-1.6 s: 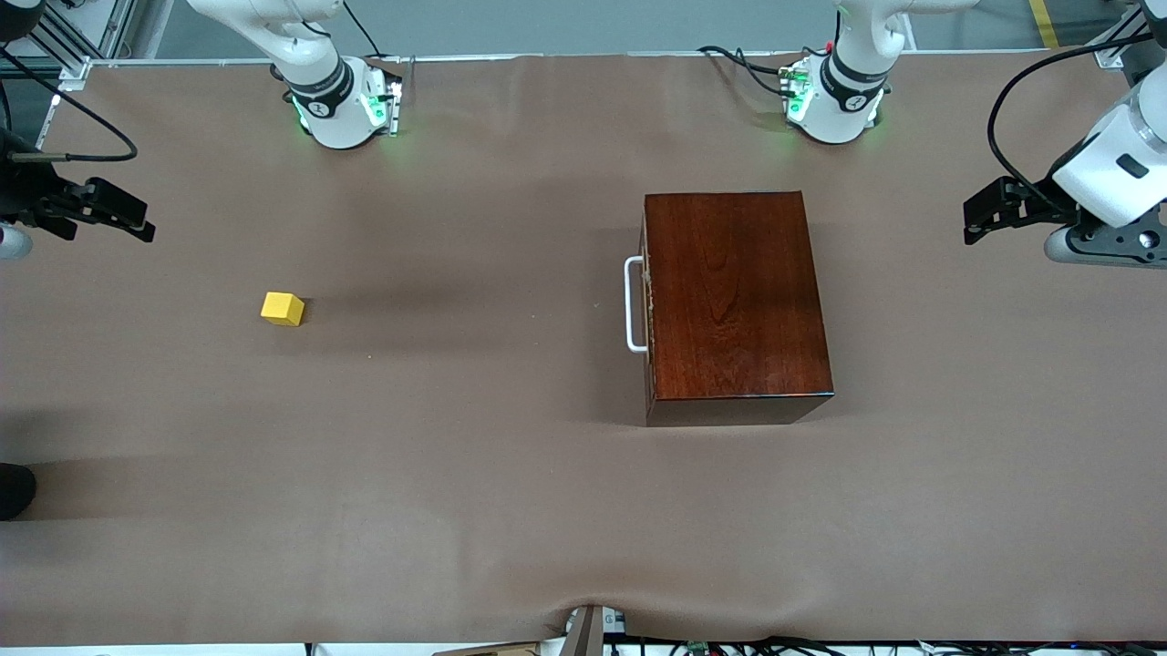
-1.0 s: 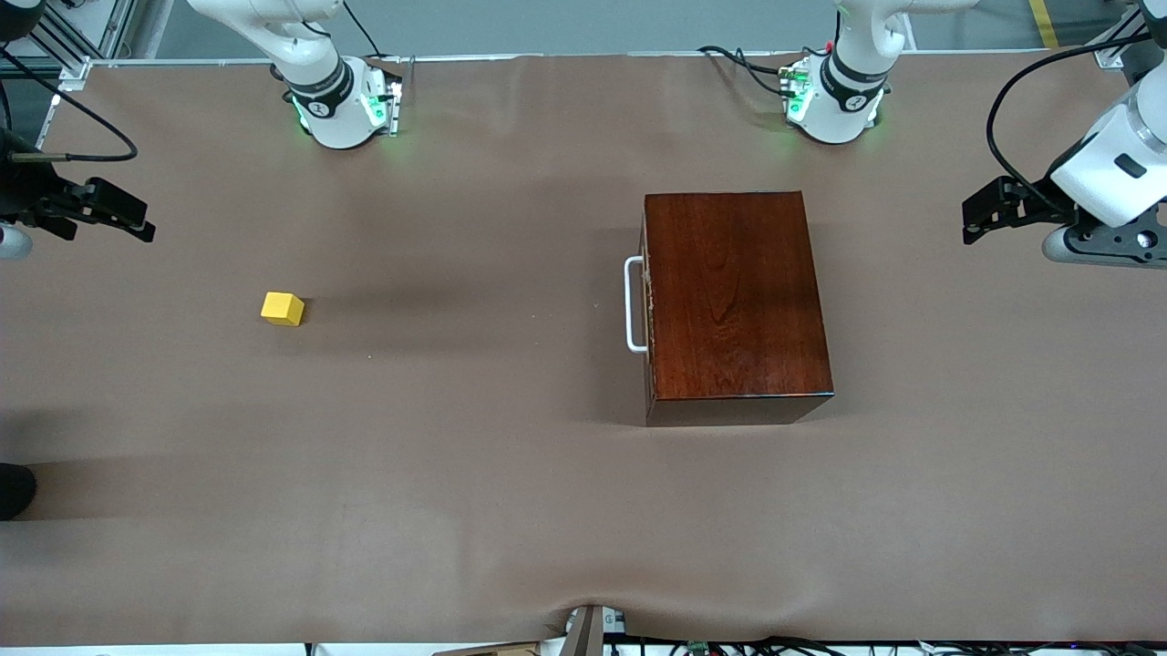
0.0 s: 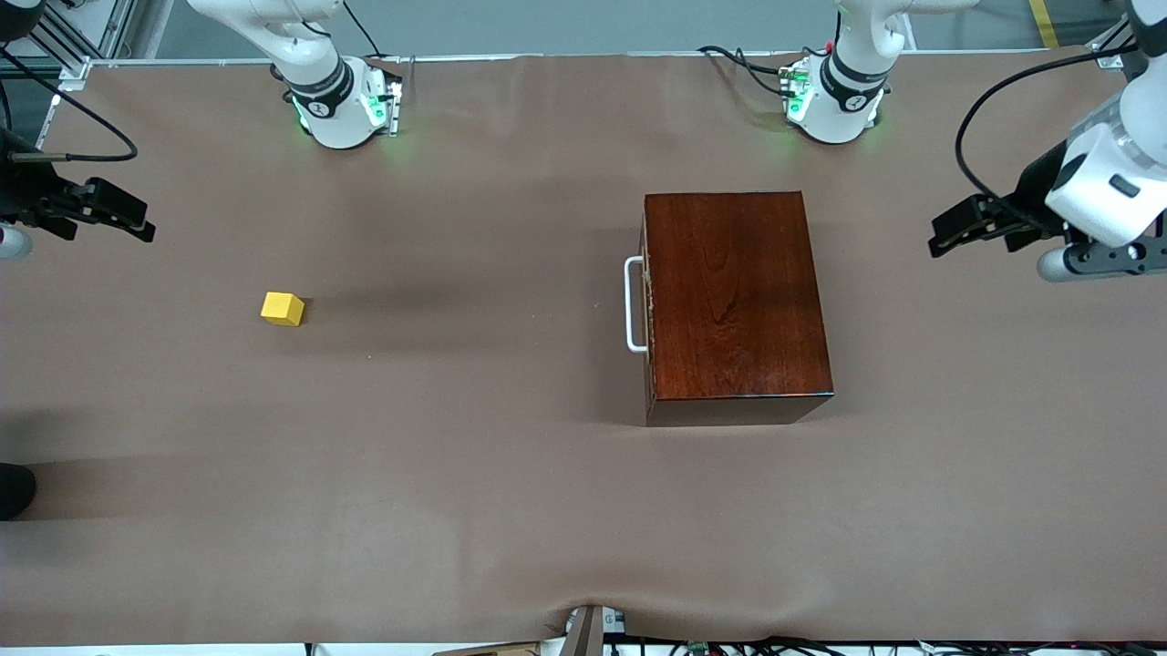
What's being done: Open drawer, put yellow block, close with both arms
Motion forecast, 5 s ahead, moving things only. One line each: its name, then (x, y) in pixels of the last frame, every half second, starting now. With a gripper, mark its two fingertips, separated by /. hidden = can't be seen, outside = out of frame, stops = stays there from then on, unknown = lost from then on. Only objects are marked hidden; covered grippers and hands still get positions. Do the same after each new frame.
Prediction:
robot's left gripper: (935, 251)/(1006, 245) (860, 268)/(925, 255) (768, 274)/(831, 256) (663, 283)/(724, 264) (574, 300)/(630, 283) (557, 312)/(611, 299) (575, 303)/(627, 292) (581, 303)/(631, 292) (581, 310)/(631, 300) (576, 315)/(626, 307) (567, 317)/(616, 307)

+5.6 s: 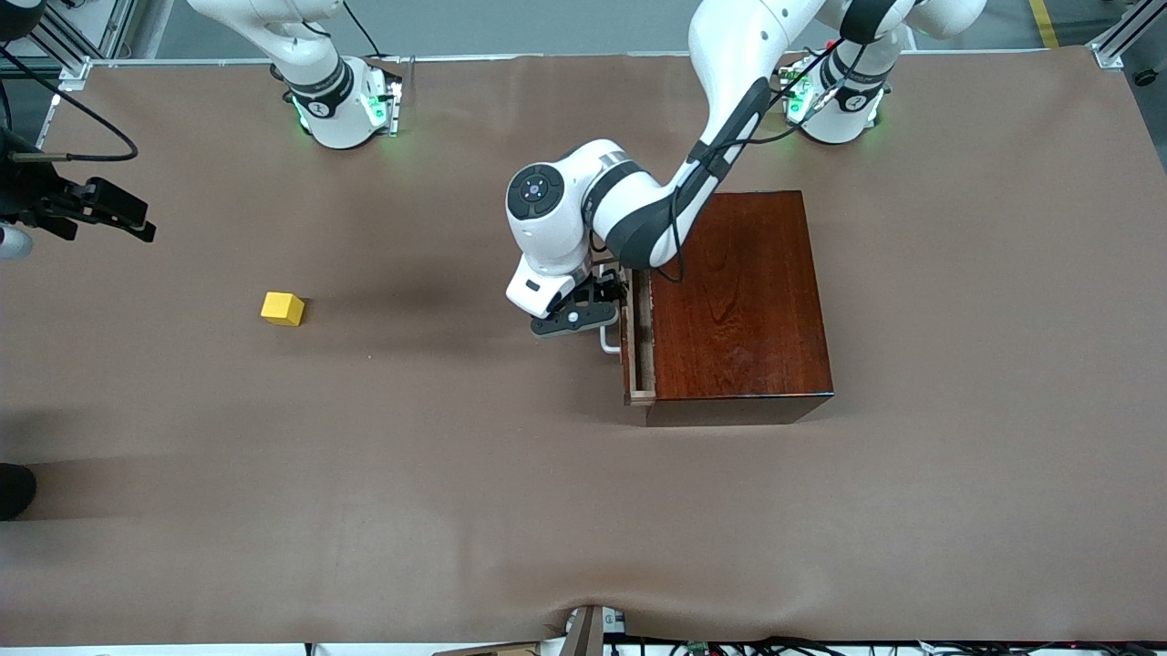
wooden drawer with white handle: (698, 308) (691, 309) (685, 310) (673, 310) (665, 310) (658, 310) (651, 311) (640, 312) (621, 312) stops
robot's left gripper: (555, 319)/(604, 308) (547, 316)/(597, 307) (541, 313)/(592, 307) (524, 312)/(575, 309) (520, 310)/(571, 308) (514, 310)/(566, 308) (509, 309)/(560, 309) (497, 309)/(549, 310) (470, 306)/(522, 310) stops
robot's right gripper: (78, 233)/(149, 235) (78, 233)/(149, 235) (78, 233)/(149, 235) (78, 233)/(149, 235) (78, 233)/(149, 235) (78, 233)/(149, 235) (48, 217)/(119, 219) (88, 215)/(152, 216) (188, 248)/(240, 250) (241, 294)/(286, 297) (264, 297)/(305, 299)

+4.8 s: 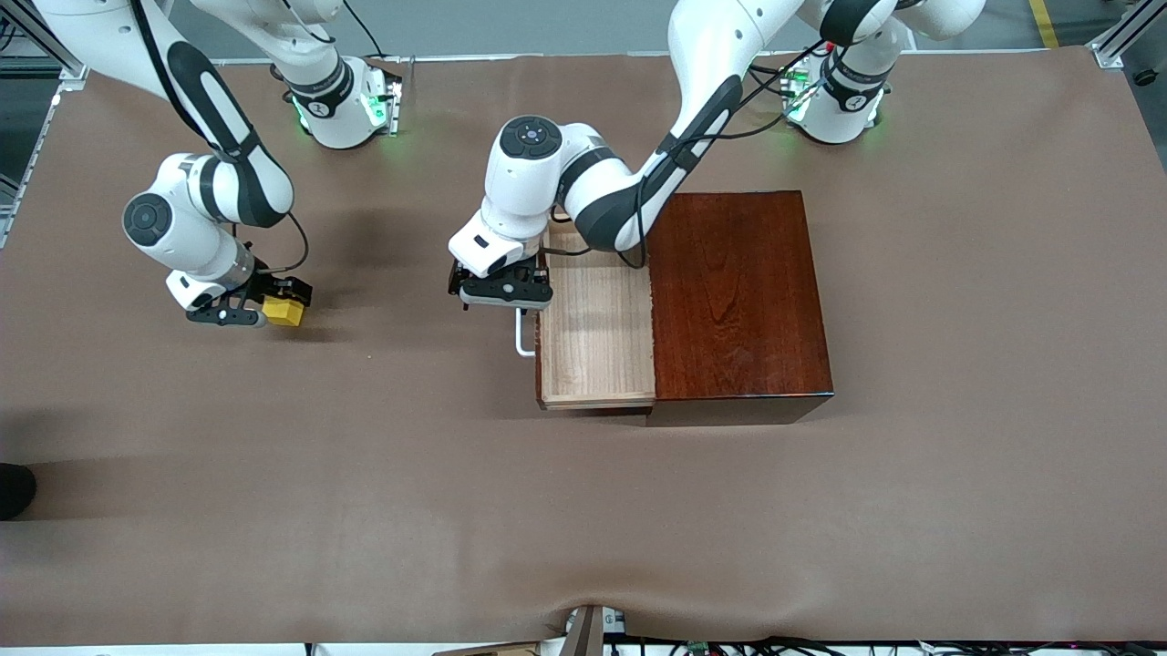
yellow block: (283, 310) (282, 310) (220, 307) (150, 266) (277, 261) (460, 281) (567, 321) (589, 347) stops
robot's left gripper: (466, 307)/(518, 311) (465, 304)/(519, 304) (464, 310)/(519, 306) (539, 360)/(598, 344) (710, 386)/(772, 364) (886, 359)/(955, 348) (969, 291)/(1043, 295) (971, 269)/(1047, 274) (960, 249)/(1038, 256) (968, 246)/(1046, 252) (876, 260)/(948, 258)
robot's right gripper: (261, 298)/(304, 300) (272, 300)/(297, 301) (210, 296)/(240, 297) (123, 246)/(161, 246) (242, 244)/(281, 244) (471, 268)/(508, 268) (557, 322)/(590, 321) (575, 345)/(606, 345) (571, 347)/(614, 346) (499, 306)/(560, 309) (290, 250)/(360, 252)

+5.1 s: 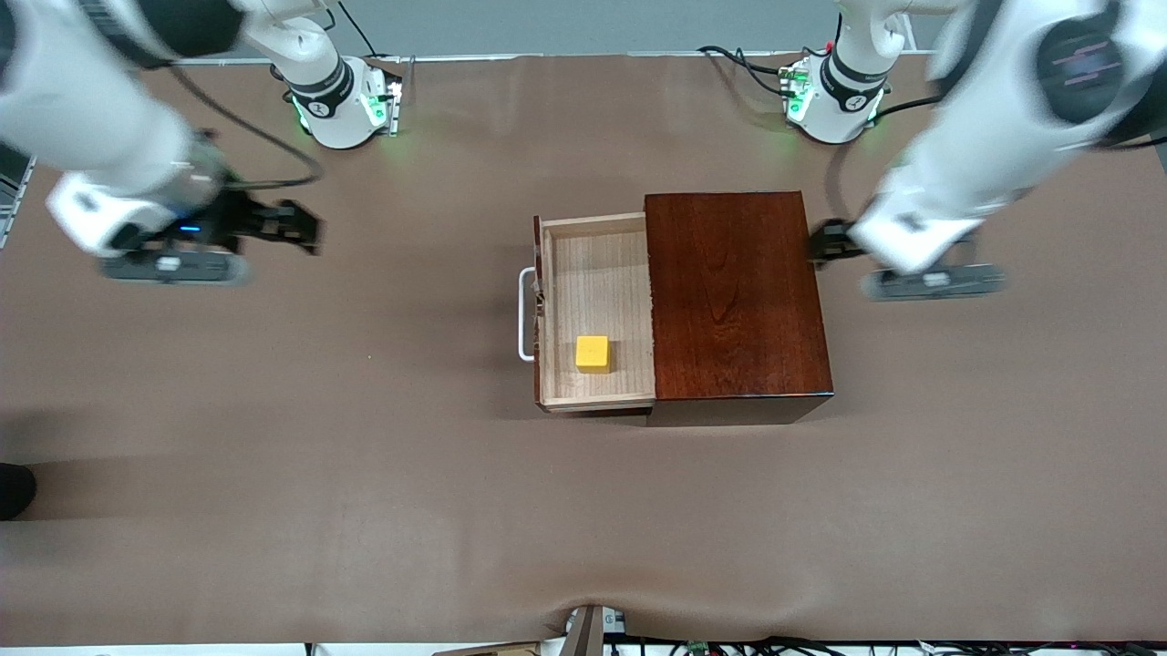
yellow block: (593, 354) (593, 354) (593, 354) (593, 354) (593, 354) (593, 354) (597, 353) (603, 352) (622, 350) (651, 350) (666, 350)
wooden drawer with white handle: (615, 312) (615, 312) (615, 312) (615, 312) (615, 312) (615, 312) (619, 312) (625, 312) (644, 310) (672, 310) (700, 309)
robot's left gripper: (812, 265)/(881, 262) (645, 277)/(704, 261) (537, 294)/(585, 268) (501, 310)/(533, 273) (494, 319)/(505, 274) (513, 329)/(518, 282) (528, 331)/(528, 283) (538, 332)/(538, 283) (551, 329)/(553, 281) (586, 328)/(587, 280) (618, 328)/(618, 280)
robot's right gripper: (235, 246)/(305, 247) (102, 250)/(173, 249) (79, 247)/(151, 249) (73, 252)/(146, 254) (70, 250)/(143, 252) (74, 250)/(147, 251) (76, 249)/(149, 251) (81, 249)/(152, 251) stops

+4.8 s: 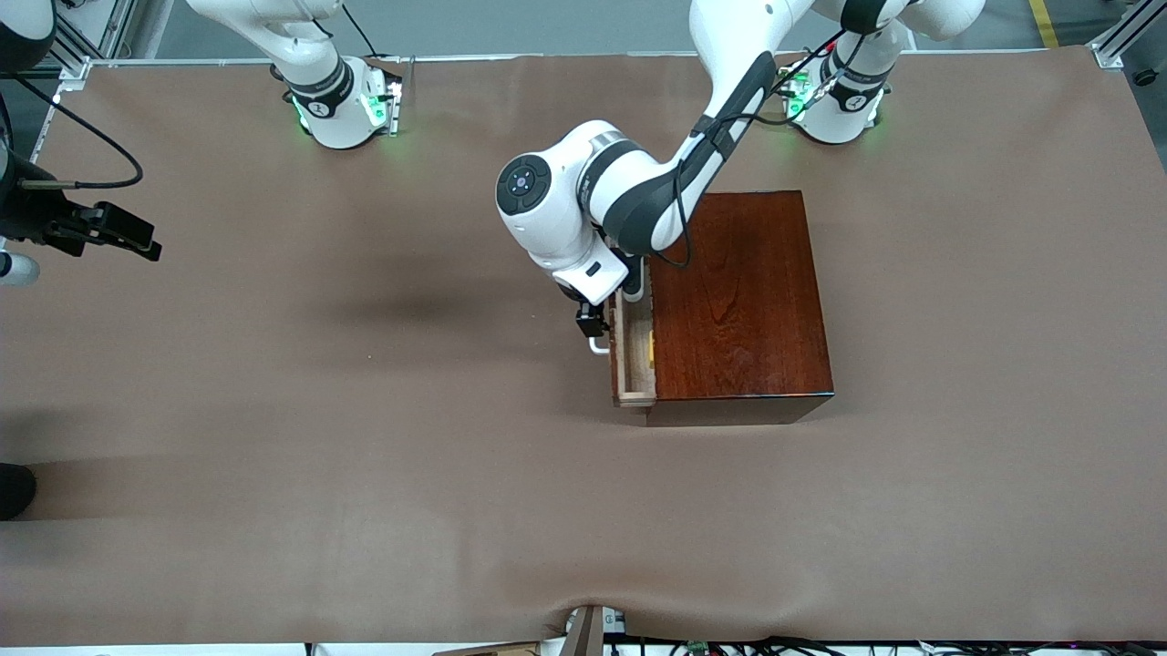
wooden drawer with white handle: (687, 310) (717, 308) stops
robot's left gripper: (602, 328)/(602, 279) (633, 329)/(632, 280) (643, 329)/(641, 279) (618, 315)/(620, 266) (679, 352)/(685, 296) (838, 423)/(845, 358) (982, 412)/(1000, 349) (998, 346)/(1042, 303) (1005, 285)/(1071, 265) (974, 250)/(1051, 249) (971, 227)/(1050, 231)

